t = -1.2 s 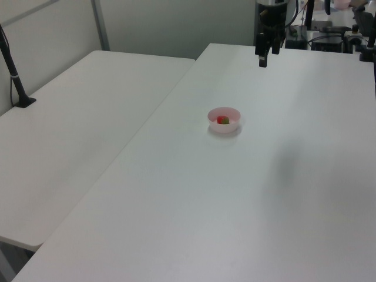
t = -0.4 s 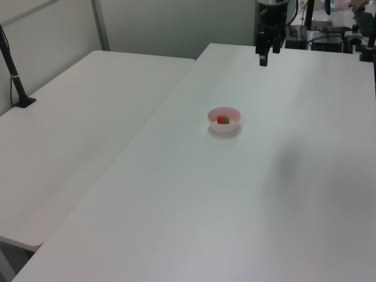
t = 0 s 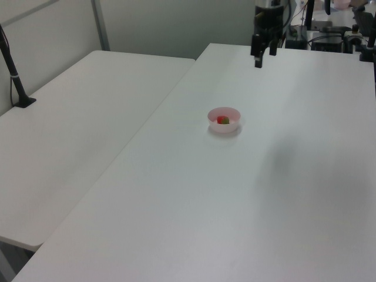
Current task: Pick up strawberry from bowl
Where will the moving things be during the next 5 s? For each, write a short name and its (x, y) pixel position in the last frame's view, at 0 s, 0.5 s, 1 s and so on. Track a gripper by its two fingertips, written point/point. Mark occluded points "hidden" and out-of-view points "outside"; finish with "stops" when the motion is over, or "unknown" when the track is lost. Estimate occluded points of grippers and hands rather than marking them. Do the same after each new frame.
red strawberry: (223, 120) (223, 120) (223, 120) (223, 120) (224, 120) (225, 119) (225, 107) (236, 94) (246, 94) (253, 97) (253, 97)
gripper: (273, 56)/(260, 67) (252, 79)/(234, 88) (238, 102)/(221, 107) (232, 113)/(219, 116) (233, 116)/(217, 120) (231, 120)/(220, 123) (230, 108)/(220, 112) (243, 91)/(237, 96) (249, 93)/(244, 99) (251, 85)/(241, 97) (259, 58)/(247, 72)

